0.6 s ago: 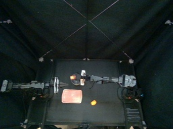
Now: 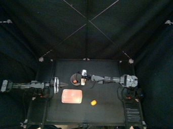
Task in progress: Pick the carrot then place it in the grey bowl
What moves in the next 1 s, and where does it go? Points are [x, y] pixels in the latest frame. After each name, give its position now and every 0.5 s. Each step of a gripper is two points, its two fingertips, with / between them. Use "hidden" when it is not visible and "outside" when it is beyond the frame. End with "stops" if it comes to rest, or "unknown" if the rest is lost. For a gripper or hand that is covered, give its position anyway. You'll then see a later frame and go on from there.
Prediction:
right gripper: [74, 74]/[73, 83] [84, 76]/[83, 84] [97, 81]/[97, 89]

